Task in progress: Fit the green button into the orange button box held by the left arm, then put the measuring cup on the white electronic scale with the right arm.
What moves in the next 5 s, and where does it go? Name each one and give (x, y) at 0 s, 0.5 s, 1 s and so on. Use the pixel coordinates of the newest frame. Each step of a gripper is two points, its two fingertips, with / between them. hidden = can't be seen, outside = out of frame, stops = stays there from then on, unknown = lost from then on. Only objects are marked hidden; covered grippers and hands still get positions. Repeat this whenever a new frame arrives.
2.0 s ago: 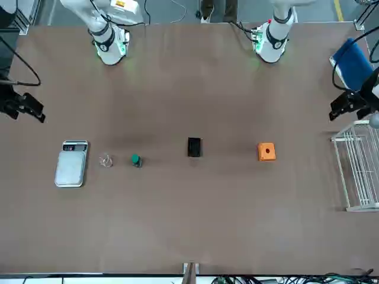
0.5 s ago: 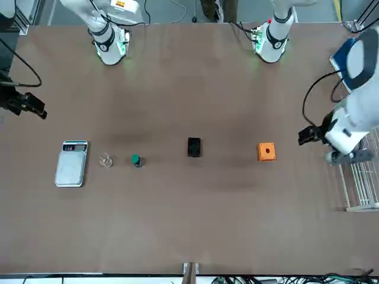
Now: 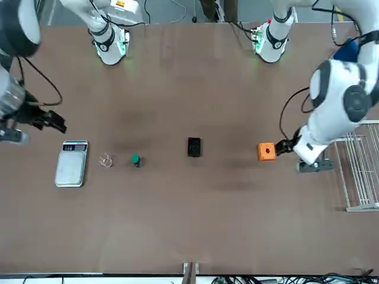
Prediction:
orange button box: (266, 151) (266, 151) (266, 151) (266, 151) (266, 151) (266, 151) (266, 151) (266, 151) (266, 151) (266, 151) (271, 158)
left gripper: (65, 131)/(41, 129) (97, 152)/(76, 150) (123, 156)/(104, 155) (136, 164)/(118, 162) (140, 165)/(123, 163) (142, 164)/(126, 163) (141, 164)/(130, 163) (140, 164)/(132, 163) (141, 164)/(133, 162) (142, 163)/(134, 161) (168, 152)/(160, 150)
right gripper: (277, 154)/(298, 155) (261, 154)/(280, 155) (263, 159)/(281, 159) (261, 157)/(278, 157) (260, 156)/(277, 156) (259, 154)/(277, 154) (259, 154)/(276, 154) (258, 153)/(275, 153) (258, 153)/(275, 153) (258, 153)/(275, 153) (262, 159)/(280, 159)

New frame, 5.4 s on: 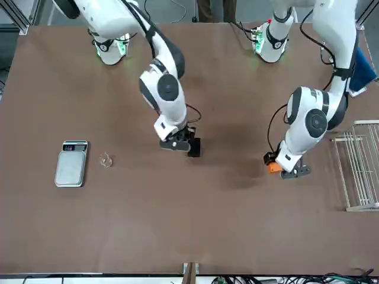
orange button box: (275, 164) (275, 167) (273, 171) (267, 172) (259, 172) (255, 167) (254, 167) (243, 164) (217, 155) (201, 147) (197, 142)
left gripper: (188, 143)/(181, 141) (198, 143)/(191, 142) (198, 144)/(191, 144) (198, 144)/(191, 144) (198, 144)/(191, 144) (199, 144)/(191, 144) (203, 147)/(188, 144) (178, 149)/(160, 145) (121, 137)/(98, 132) (69, 119)/(44, 114) (45, 112)/(18, 110)
right gripper: (266, 164)/(284, 163) (266, 168)/(284, 166) (264, 172)/(282, 169) (257, 173)/(276, 170) (249, 172)/(268, 170) (245, 167)/(265, 167) (244, 167)/(264, 167) (234, 163)/(253, 164) (208, 153)/(226, 155) (192, 145)/(209, 148) (188, 140)/(205, 143)

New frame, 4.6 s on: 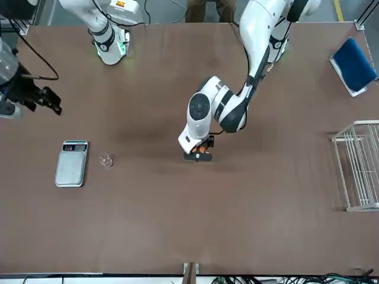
orange button box: (199, 145) (196, 141) (195, 139) (195, 138) (195, 137) (195, 138) stops
left gripper: (60, 114)/(34, 110) (41, 111)/(14, 109) (46, 112)/(20, 110) (57, 127)/(33, 125) (87, 151)/(66, 147) (102, 168)/(86, 162) (111, 166)/(97, 160) (113, 165)/(99, 159) stops
right gripper: (191, 144)/(207, 146) (188, 140)/(205, 142) (187, 138)/(204, 140) (187, 137)/(204, 139) (187, 136)/(204, 138) (187, 137)/(203, 139) stops

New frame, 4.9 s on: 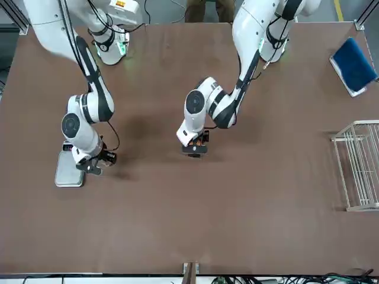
clear measuring cup: (106, 160) (106, 160) (106, 160) (106, 160) (106, 160) (106, 160) (106, 160) (106, 161) (105, 161) (99, 161) (78, 159)
left gripper: (113, 164)/(99, 158) (112, 164)/(99, 158) (112, 164)/(99, 159) (111, 164)/(100, 159) (110, 165)/(100, 160) (110, 164)/(100, 160) (110, 164)/(100, 160) (110, 164)/(100, 160) (109, 164)/(99, 159) (104, 162)/(94, 159) (84, 160)/(73, 158)

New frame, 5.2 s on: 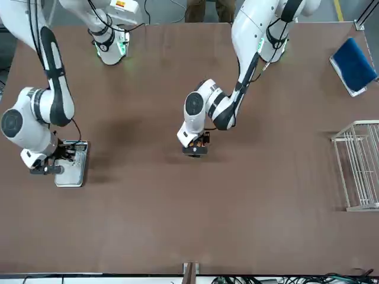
clear measuring cup: (67, 158) (62, 164) (64, 166) (66, 167) stops
left gripper: (73, 159)/(63, 157) (67, 164)/(57, 163) (69, 166)/(59, 165) (70, 166)/(60, 166) (71, 166)/(60, 166) (72, 166)/(59, 165) (72, 166)/(58, 165) (73, 165)/(57, 165) (68, 156)/(48, 157) (62, 145)/(38, 146) (51, 126)/(25, 127)

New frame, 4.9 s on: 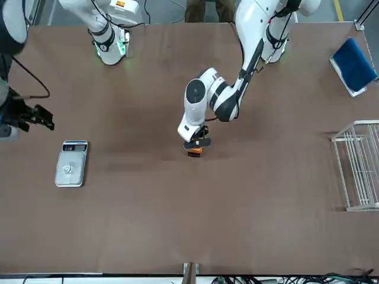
left gripper: (53, 129)/(27, 131) (44, 114)/(17, 114) (44, 111)/(16, 112) (44, 109)/(15, 111) (42, 108)/(13, 110) (38, 109)/(9, 110) stops

